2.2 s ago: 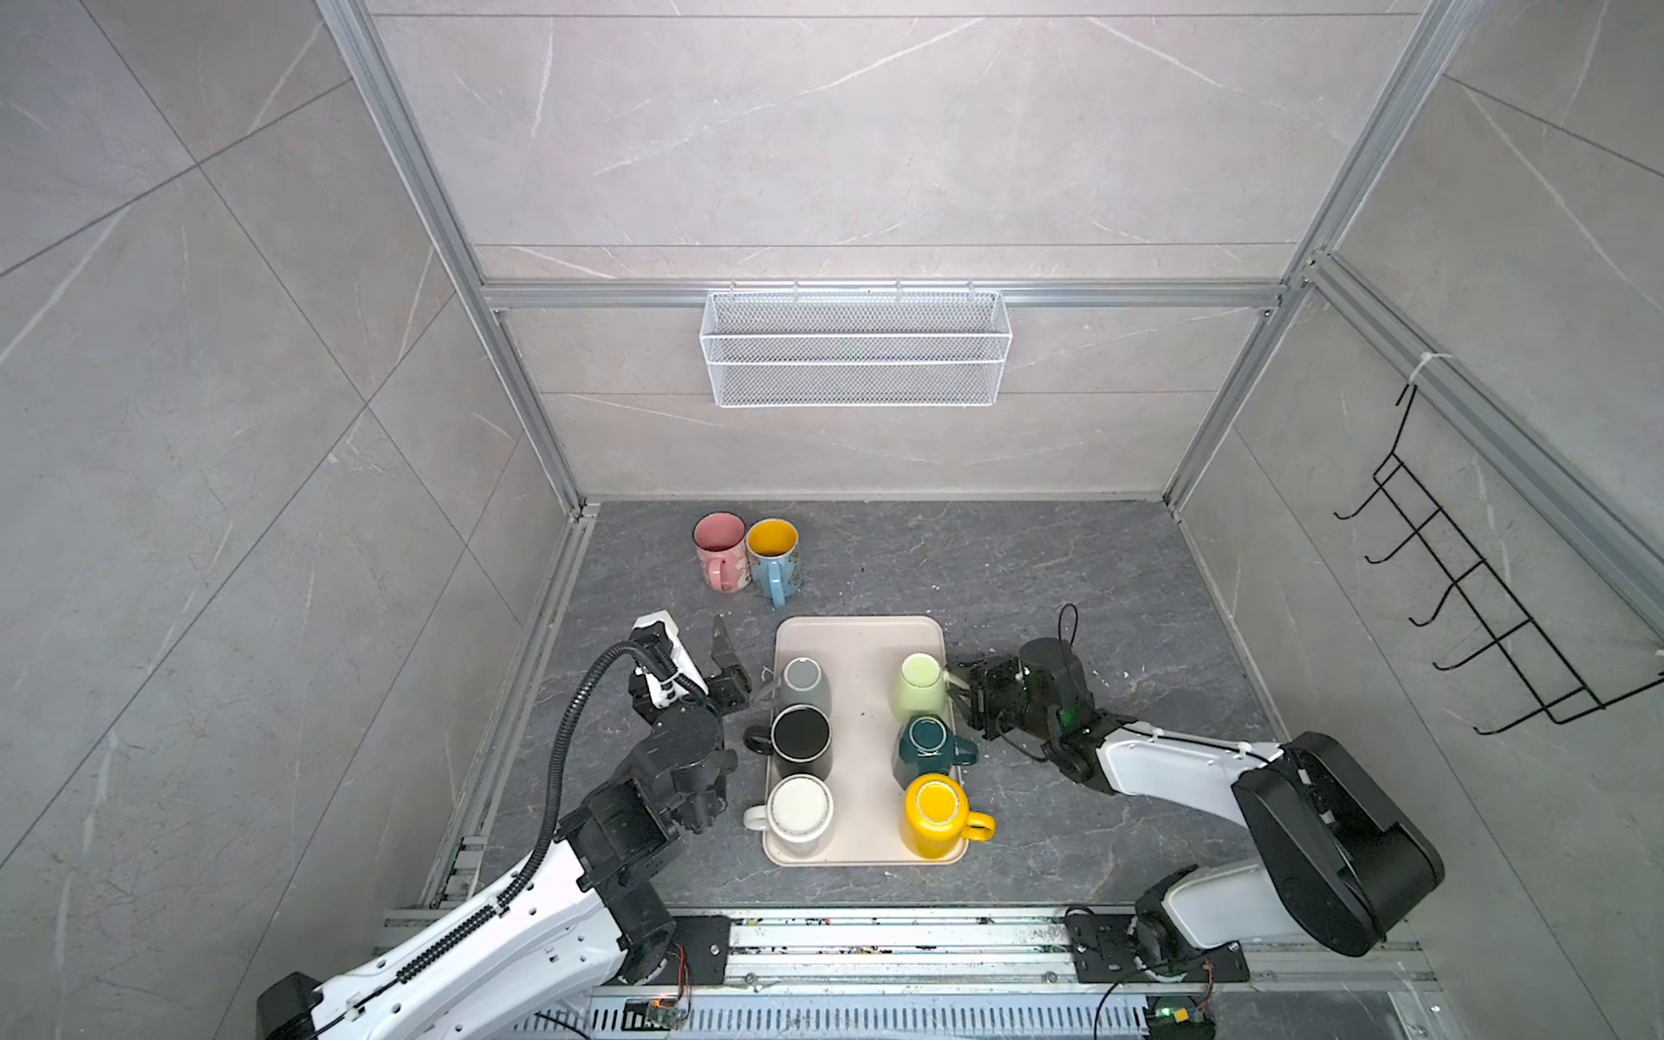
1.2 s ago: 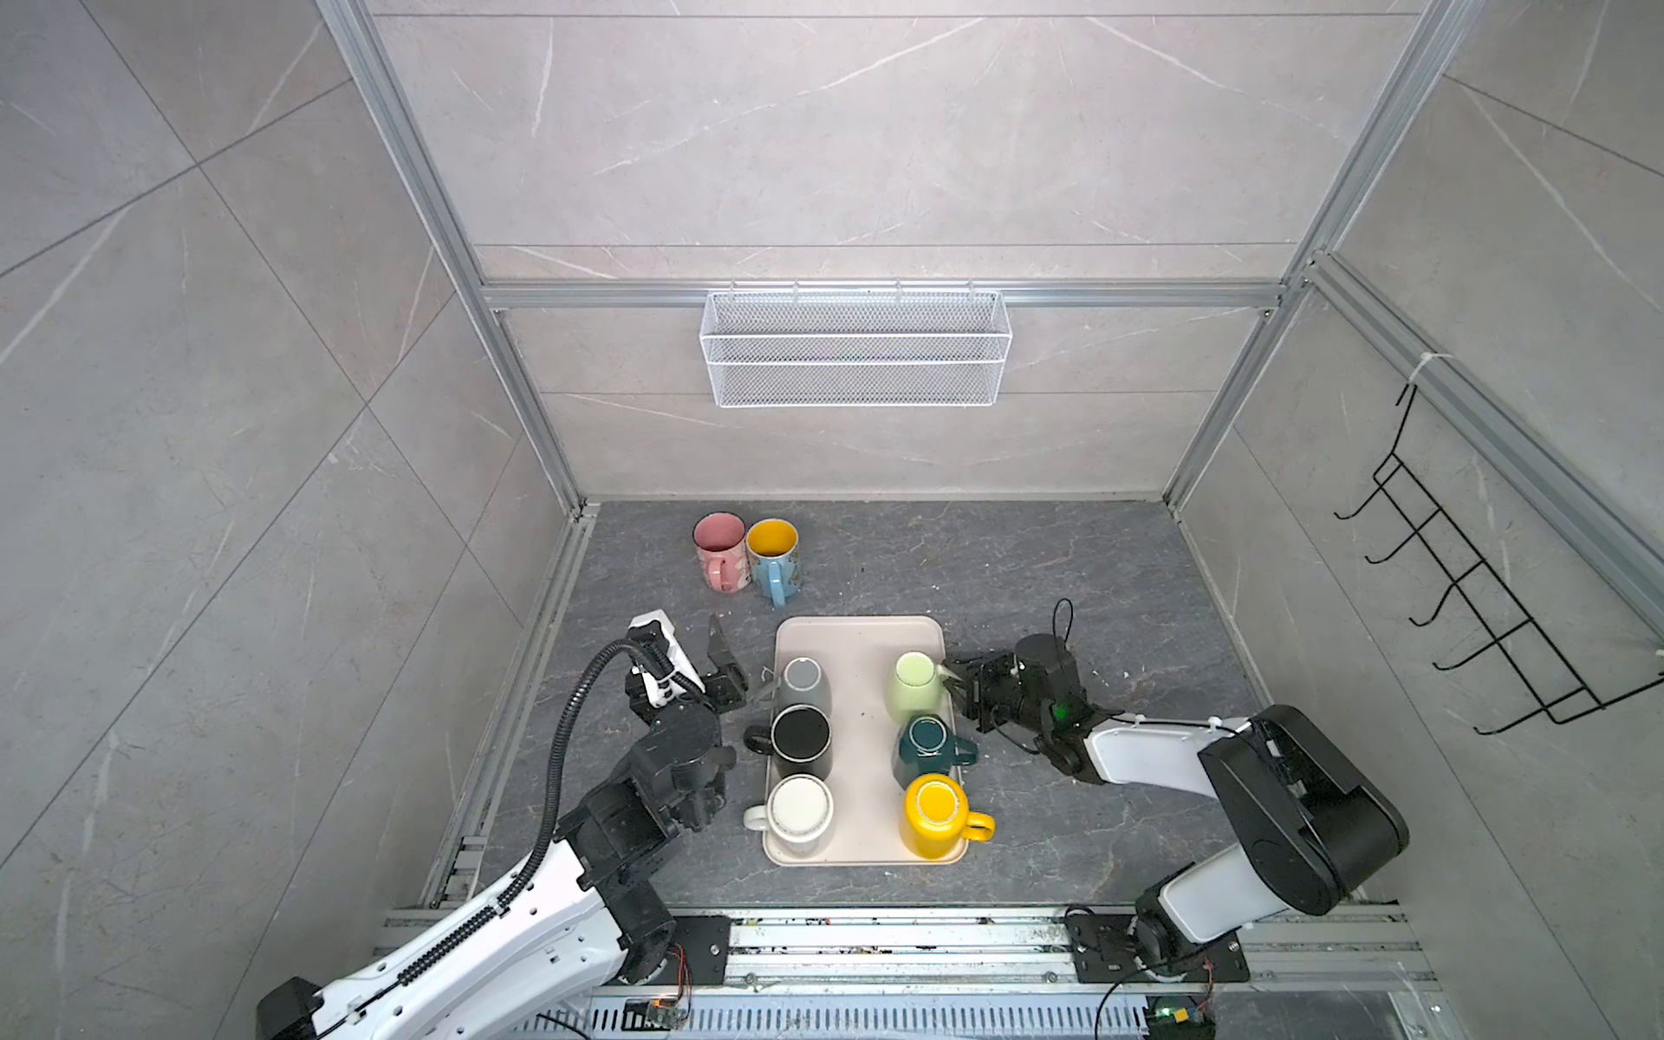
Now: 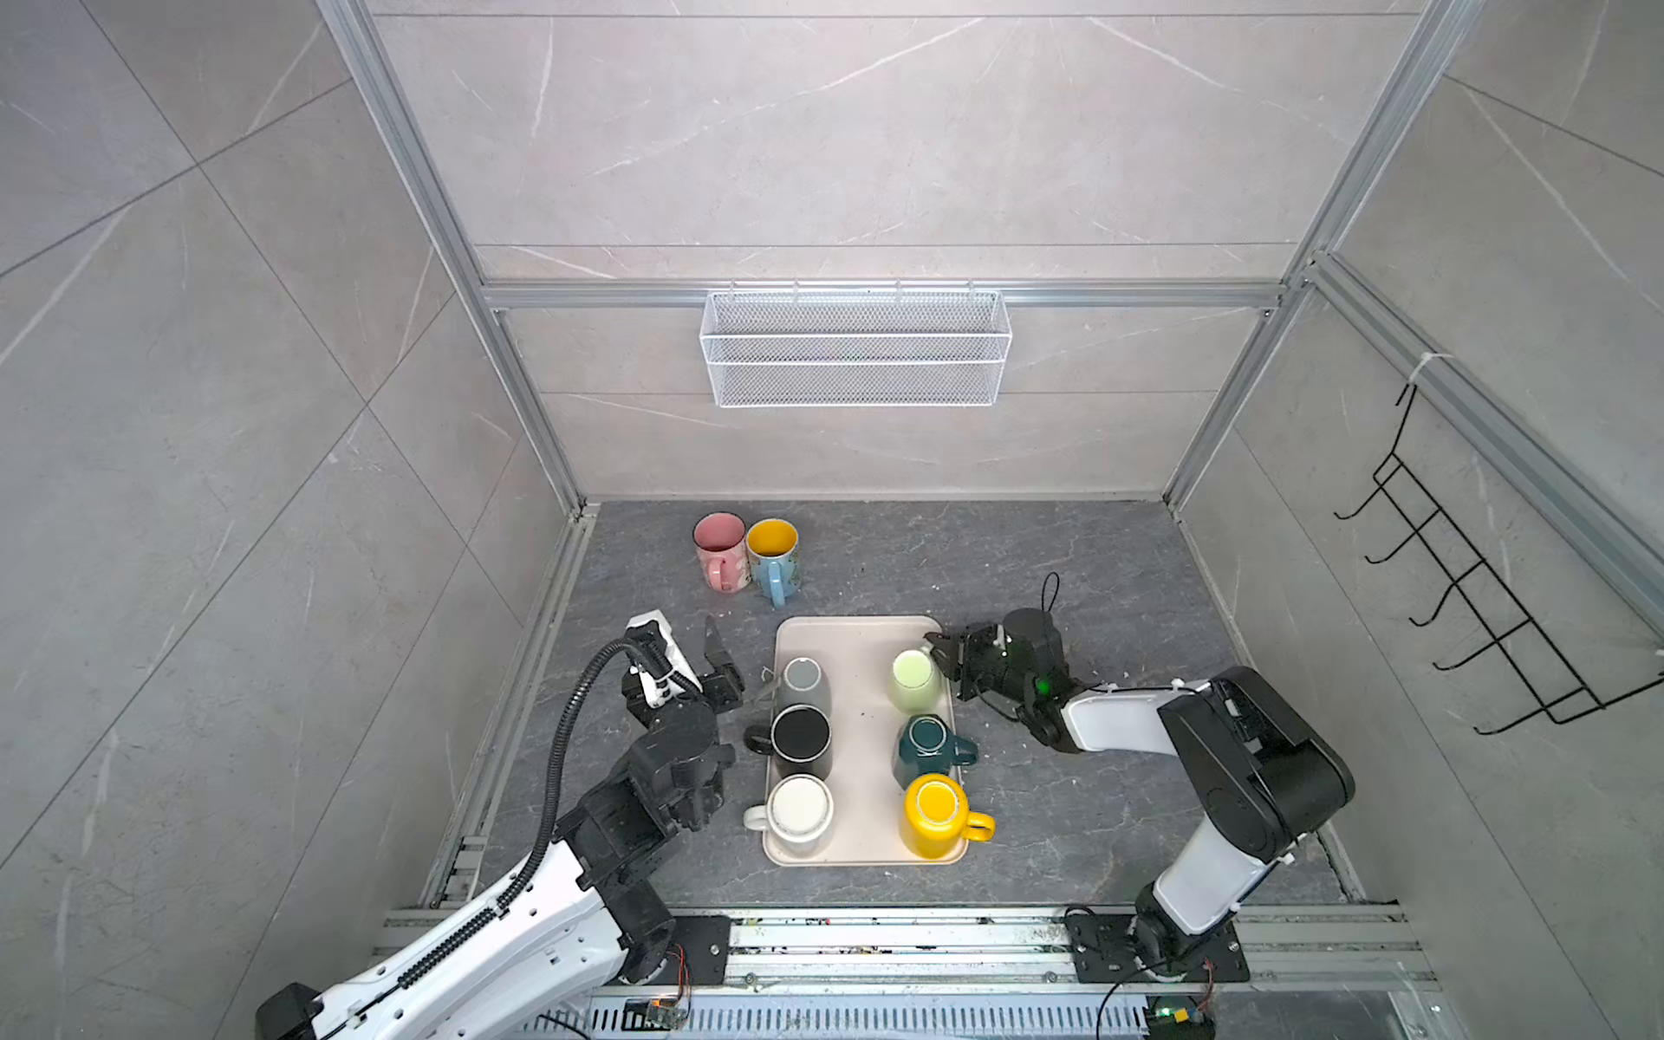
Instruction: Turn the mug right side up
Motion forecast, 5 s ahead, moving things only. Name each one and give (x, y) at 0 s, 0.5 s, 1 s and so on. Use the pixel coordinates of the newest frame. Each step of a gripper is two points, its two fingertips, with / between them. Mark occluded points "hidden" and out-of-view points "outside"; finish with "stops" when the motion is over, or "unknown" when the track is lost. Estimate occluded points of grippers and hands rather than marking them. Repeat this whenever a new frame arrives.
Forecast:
light green mug: (918, 679) (932, 664) (951, 633) (961, 595) (953, 595) (943, 608) (932, 597) (926, 597) stops
robot's left gripper: (656, 641)/(707, 622) (657, 641)/(708, 622) (674, 639)/(725, 623) (712, 593)/(767, 588) (758, 538)/(808, 544) (817, 547)/(850, 569) (844, 580)/(868, 609) (854, 586)/(874, 608) (865, 588)/(880, 605) stops
robot's right gripper: (927, 636)/(927, 643) (927, 626)/(927, 631) (946, 582)/(948, 584) (929, 587)/(934, 585) (907, 623)/(912, 619) (897, 632)/(900, 628) (885, 619)/(889, 615) (877, 623)/(880, 619) stops

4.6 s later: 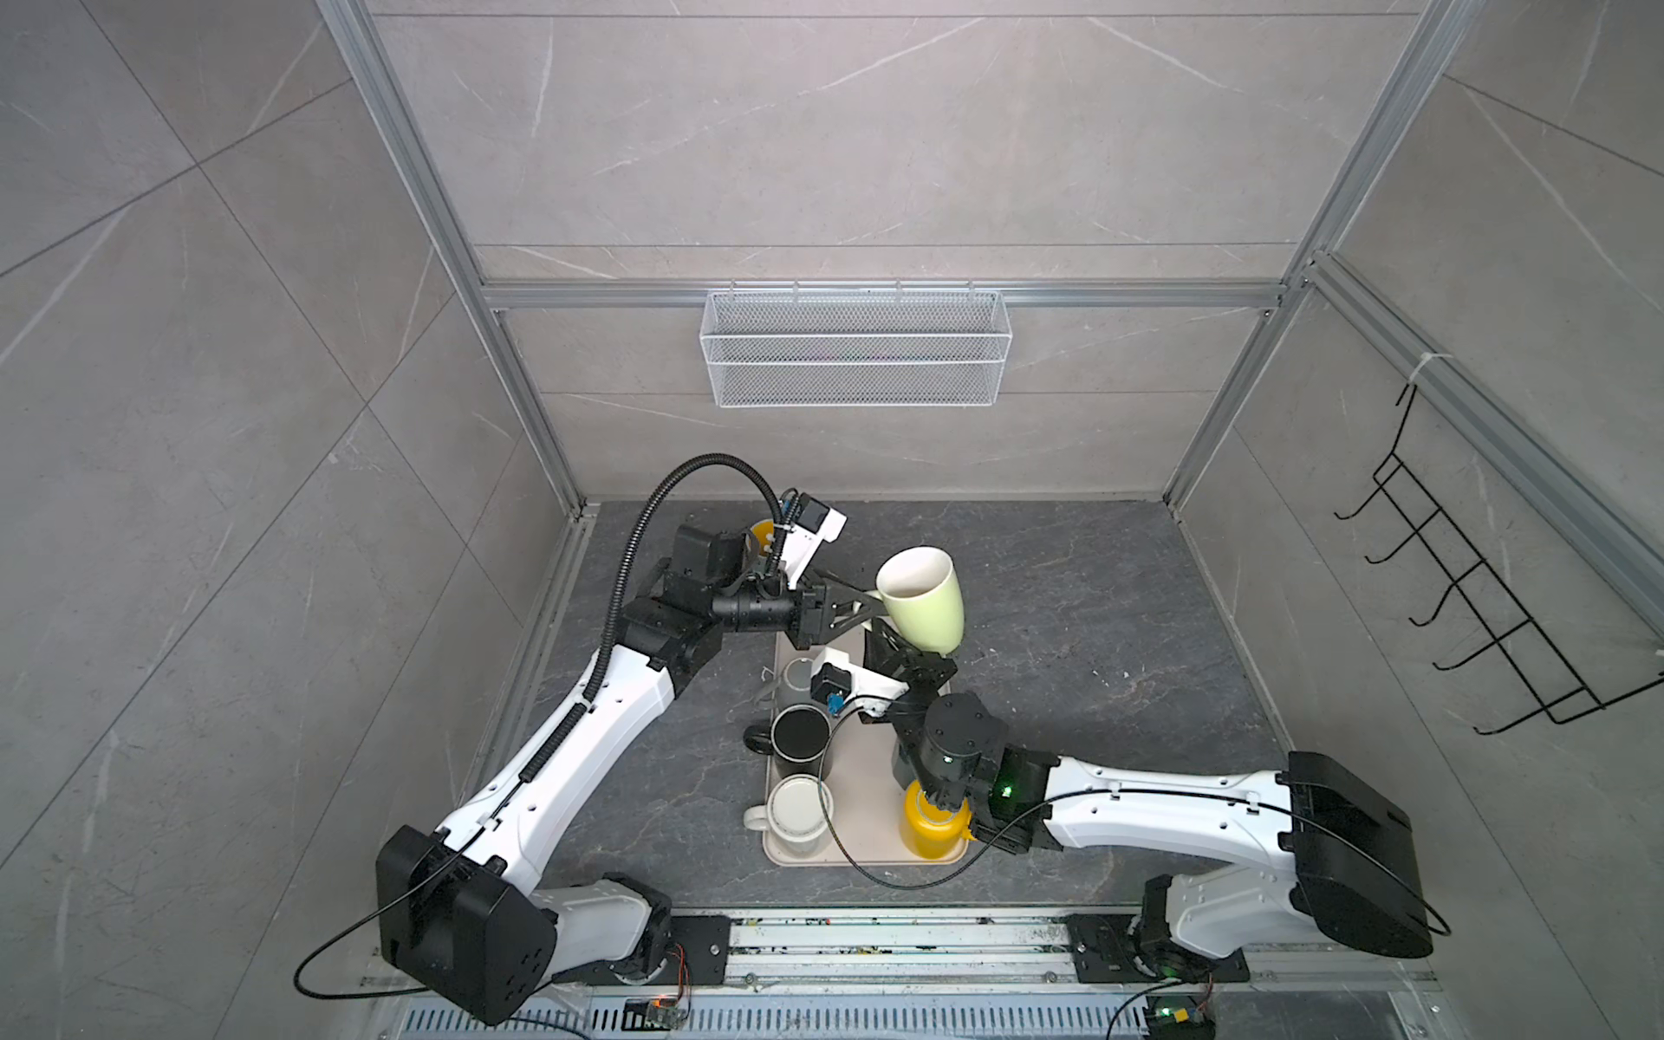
light green mug: (918, 601) (909, 590) (893, 579) (878, 564) (863, 543) (853, 538) (866, 549) (855, 547) (845, 545) stops
robot's left gripper: (870, 595)/(878, 605) (871, 597)/(874, 601) (860, 597)/(864, 601) (840, 565)/(845, 568) (831, 556)/(837, 558) (830, 547)/(836, 549) (851, 549)/(857, 550) (845, 541)/(852, 541) (843, 544)/(850, 545) stops
robot's right gripper: (870, 624)/(874, 620) (869, 622)/(873, 618) (861, 631)/(886, 607) (879, 636)/(922, 604) (929, 603)/(976, 582) (970, 555)/(985, 568) (971, 536)/(963, 556) stops

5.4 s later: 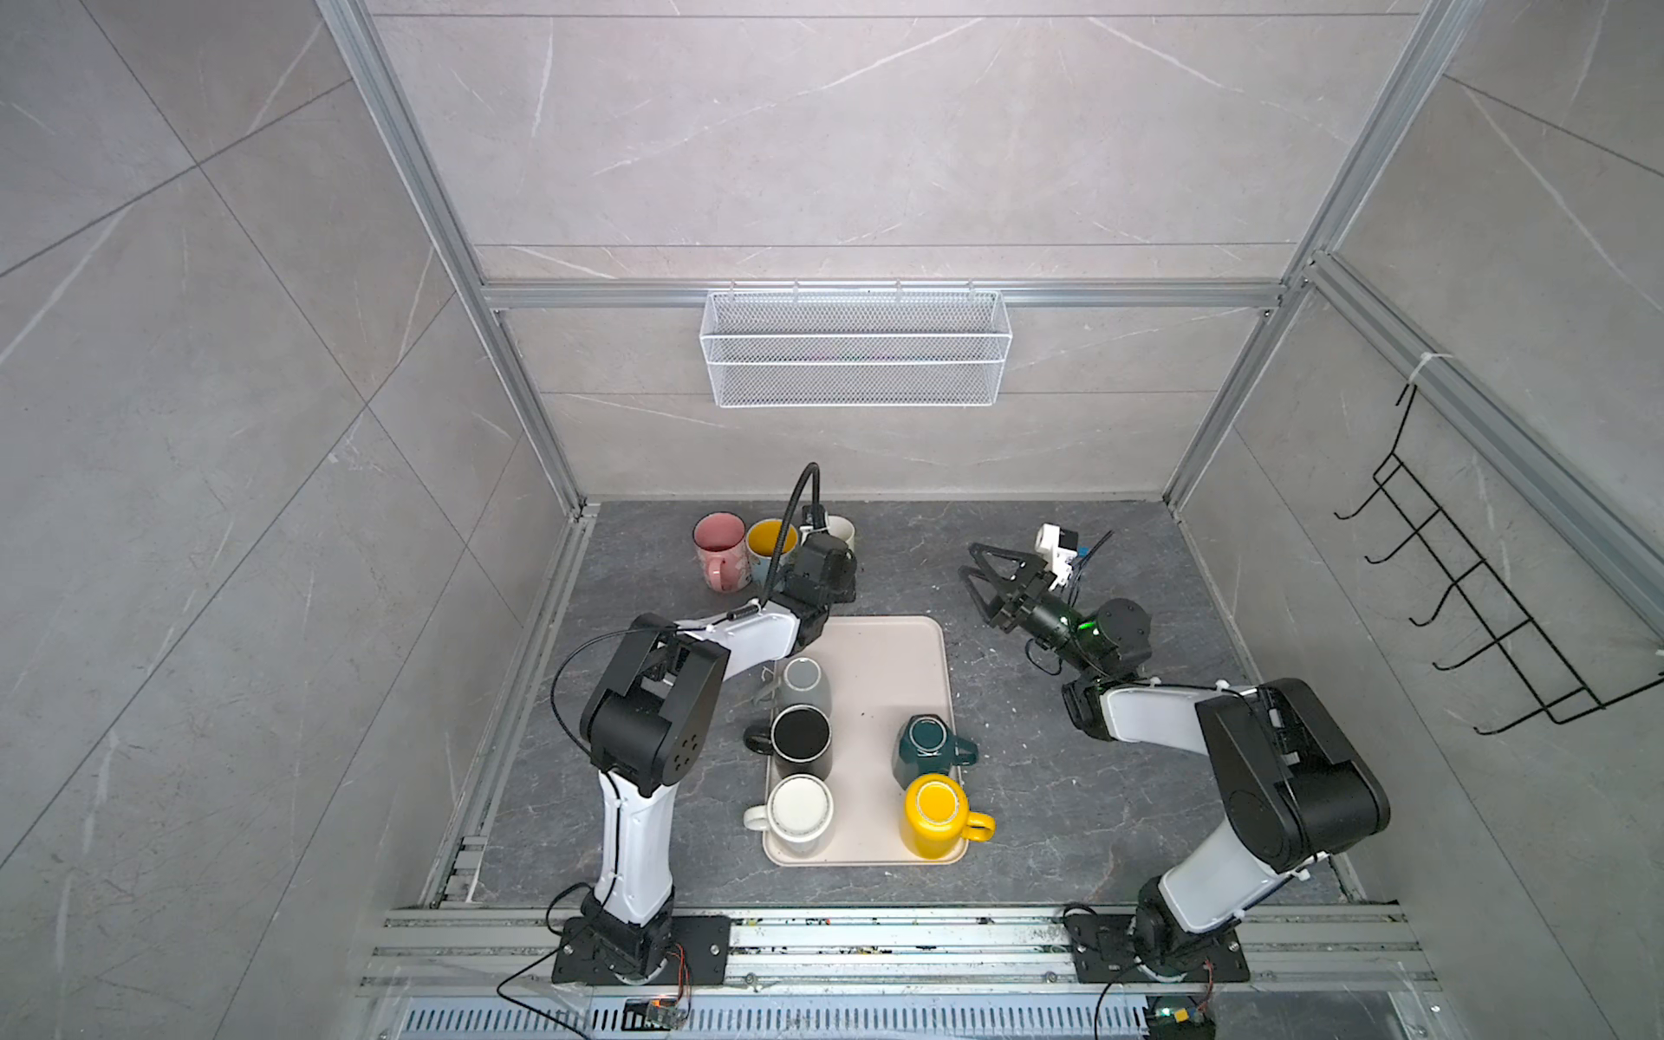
robot's left gripper: (830, 556)/(837, 555) (830, 558)/(836, 558) (824, 569)/(847, 568) (815, 539)/(848, 537) (742, 569)/(771, 548) (731, 669)/(736, 636) (737, 687)/(732, 655) (761, 695)/(757, 668) (781, 695)/(777, 669) (778, 692)/(774, 671) (778, 681)/(776, 670)
robot's right gripper: (973, 548)/(961, 568) (971, 549)/(960, 570) (971, 549)/(960, 570) (968, 551)/(957, 572) (944, 554)/(934, 575) (932, 556)/(922, 577) stops

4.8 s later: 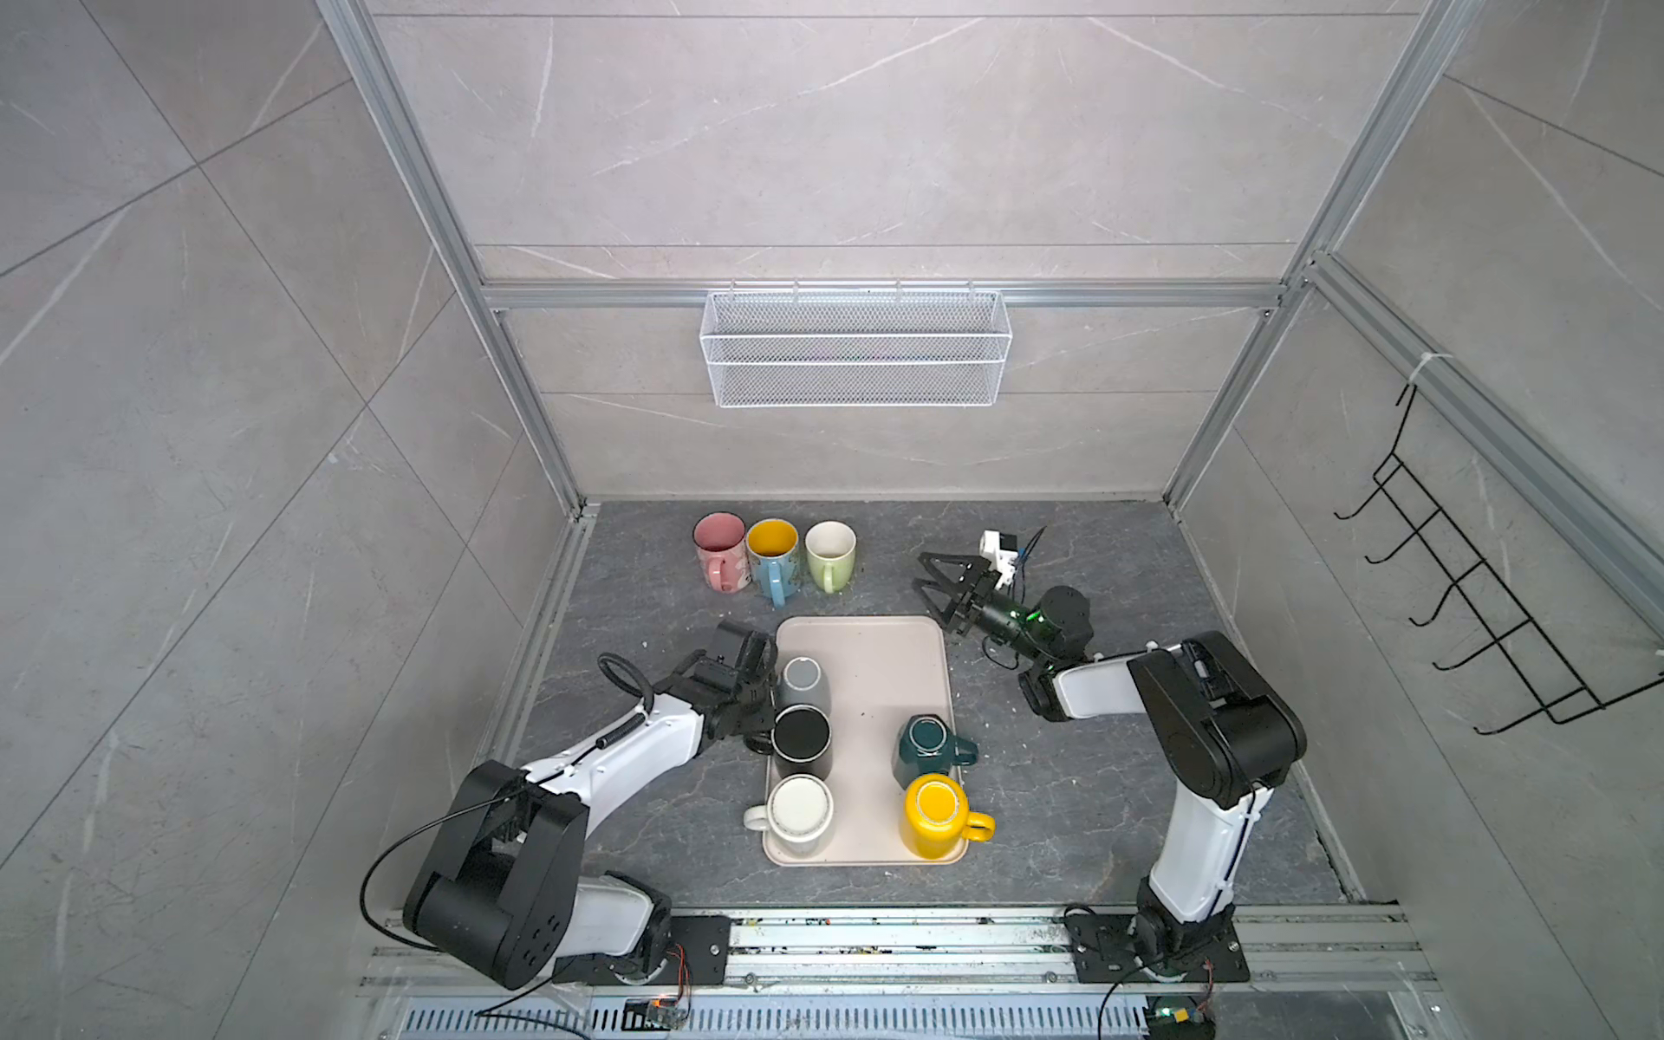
gray mug: (801, 686) (803, 684) (809, 679) (813, 672) (809, 668) (806, 658) (798, 632) (819, 621) (829, 613) (829, 608) (842, 604)
robot's left gripper: (778, 688)/(775, 673) (782, 672)/(779, 662) (787, 657)/(785, 652) (795, 642)/(795, 639) (792, 629)/(792, 627) (800, 611)/(800, 609) (800, 589)/(801, 588) (839, 597)/(842, 597) (858, 615)/(860, 617) (879, 619)/(882, 621) (886, 620)/(888, 621)
robot's right gripper: (921, 557)/(914, 581) (919, 559)/(912, 583) (918, 559)/(911, 584) (917, 561)/(910, 586) (917, 561)/(910, 586) (917, 559)/(909, 584) (916, 560)/(909, 585) (894, 566)/(890, 588) (879, 577)/(891, 588) (890, 587)/(913, 589) (906, 588)/(931, 579)

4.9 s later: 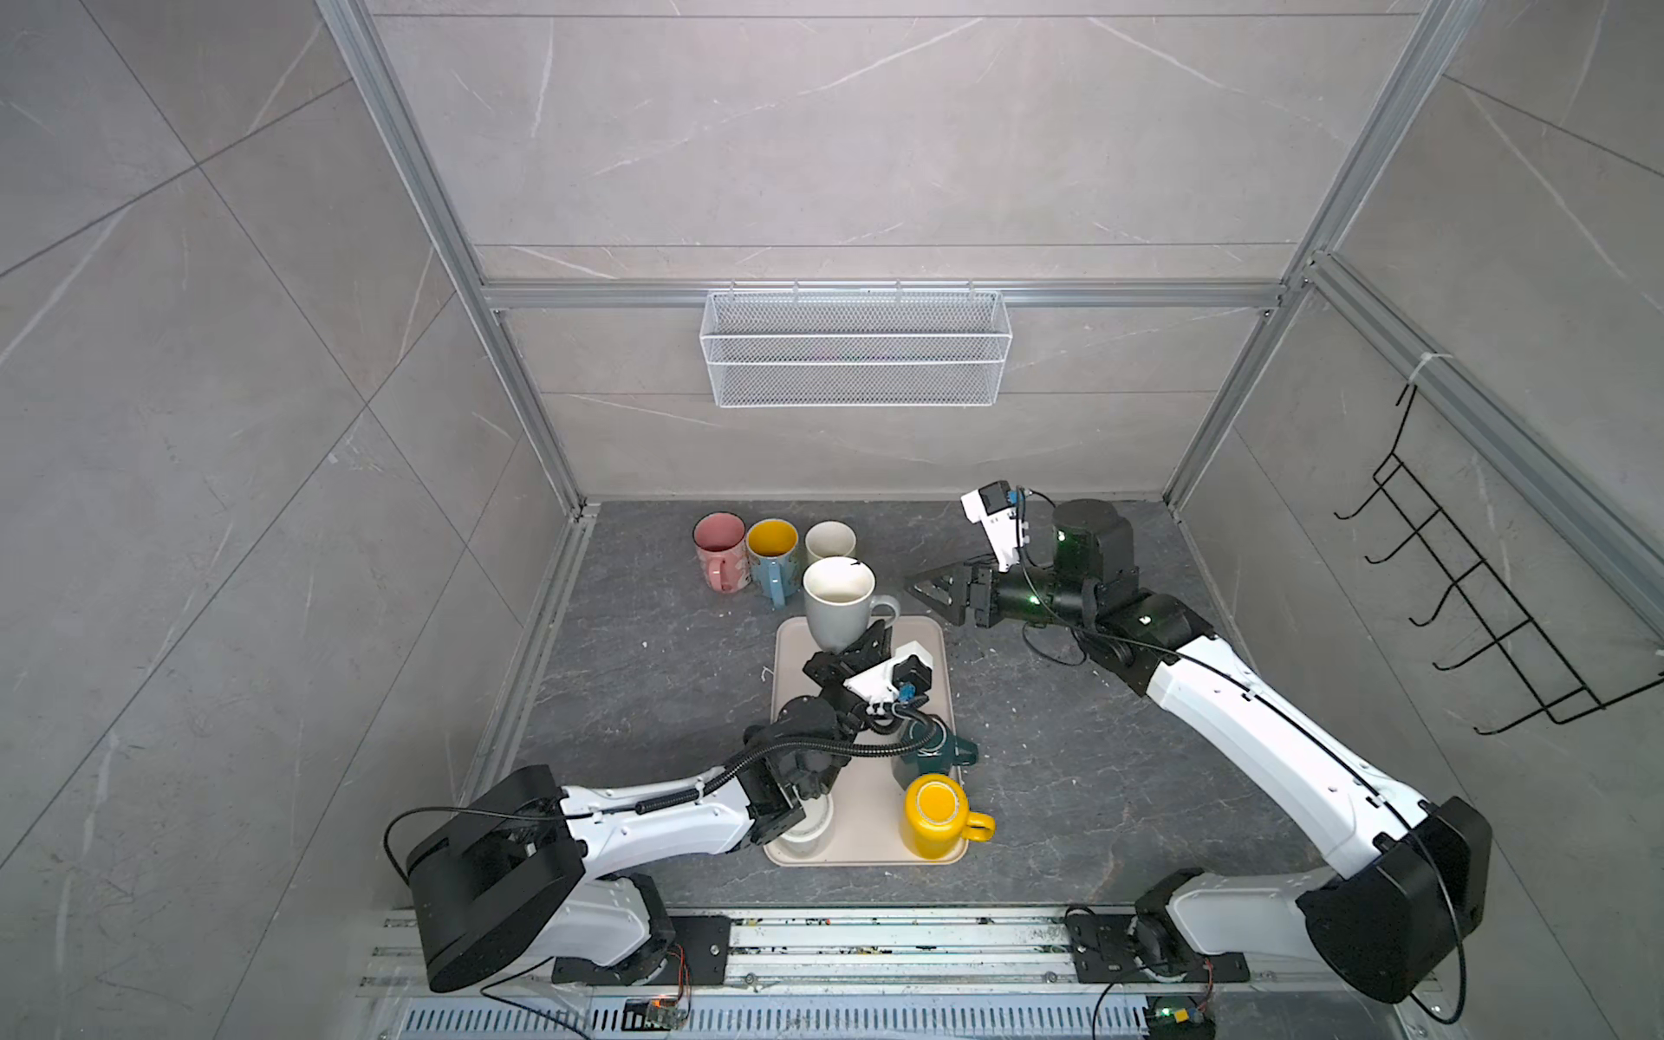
gray mug: (840, 603) (851, 605) (857, 604) (868, 601) (875, 599) (900, 572) (923, 554) (902, 559) (892, 549) stops
robot's left gripper: (886, 620)/(888, 622) (895, 626)/(897, 628) (899, 624)/(901, 626) (907, 634)/(909, 636) (905, 627)/(916, 639) (877, 609)/(909, 639) (833, 597)/(878, 623) (732, 593)/(780, 593) (745, 614)/(783, 607) stops
robot's right gripper: (905, 584)/(929, 576) (896, 614)/(919, 599) (892, 629)/(913, 613) (895, 628)/(905, 620) (901, 623)/(906, 619) (929, 599)/(936, 597) (933, 576)/(942, 575) (914, 585)/(922, 583) (900, 579)/(908, 577) (888, 571)/(896, 570) (884, 571)/(892, 571)

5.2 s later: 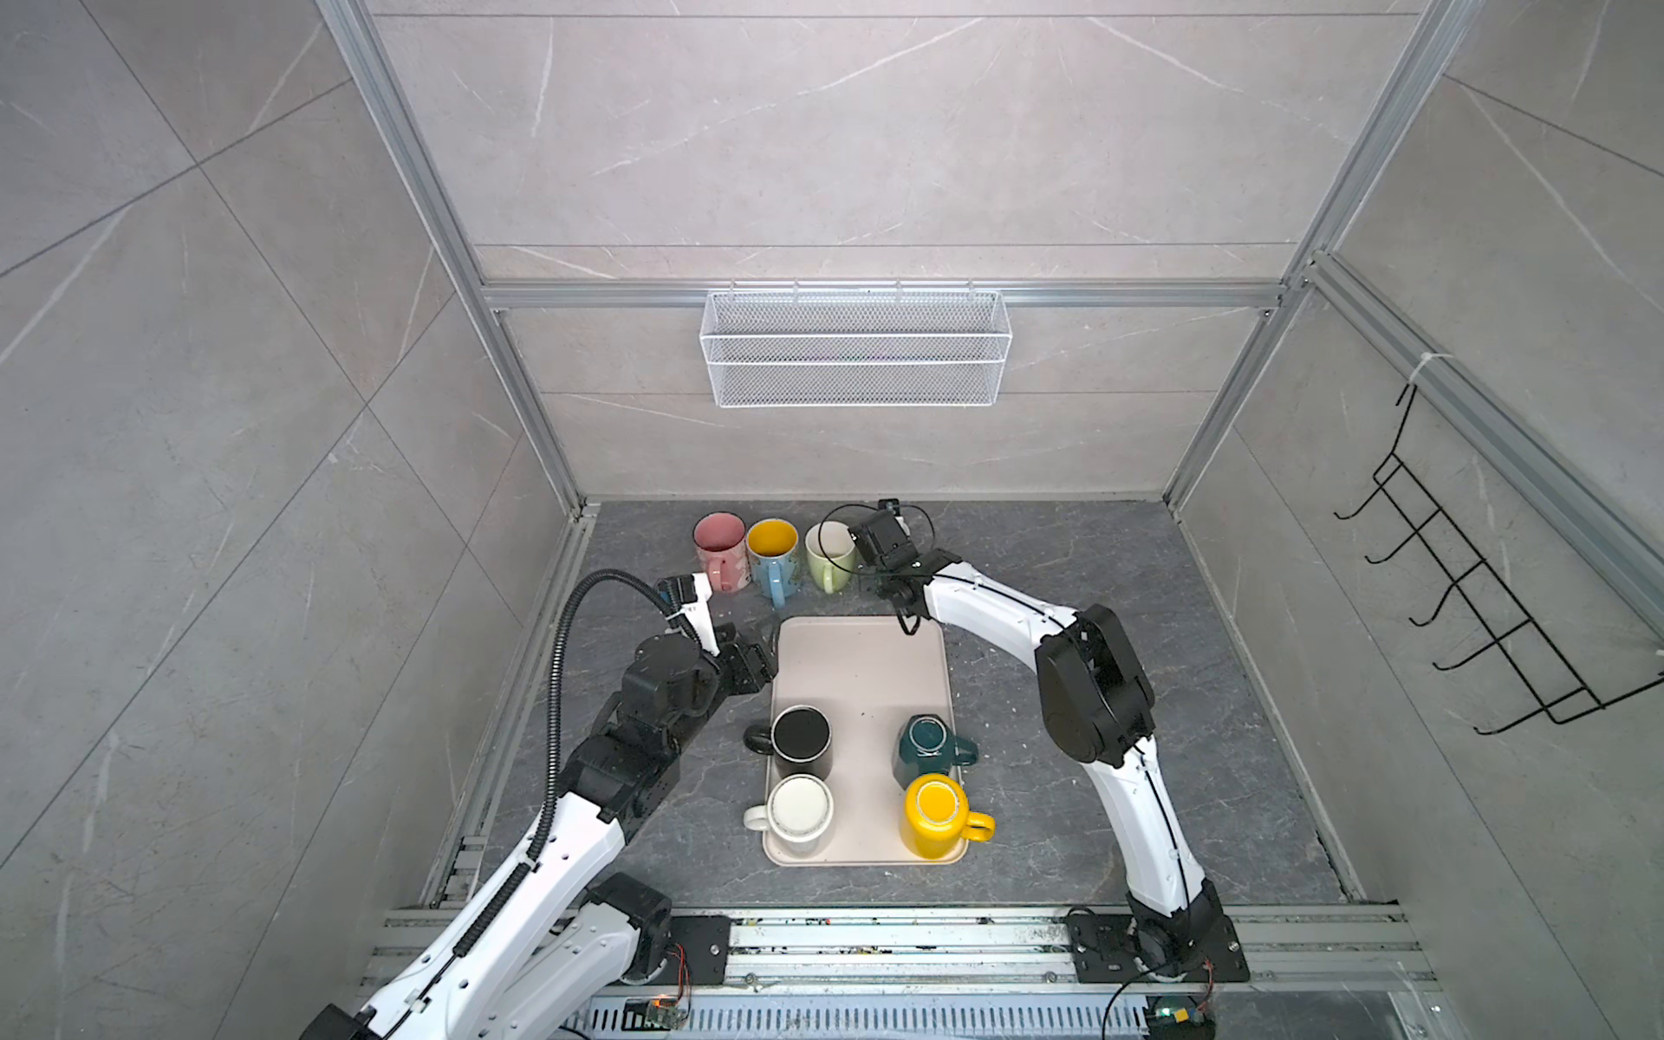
robot's right gripper: (884, 569)/(891, 568) (881, 567)/(889, 566) (873, 569)/(895, 569) (874, 566)/(916, 567) (897, 562)/(953, 564) (986, 658)/(1029, 672) (998, 729)/(1020, 764) (975, 723)/(985, 772) (963, 713)/(967, 756) (958, 713)/(961, 749) (954, 712)/(956, 741)

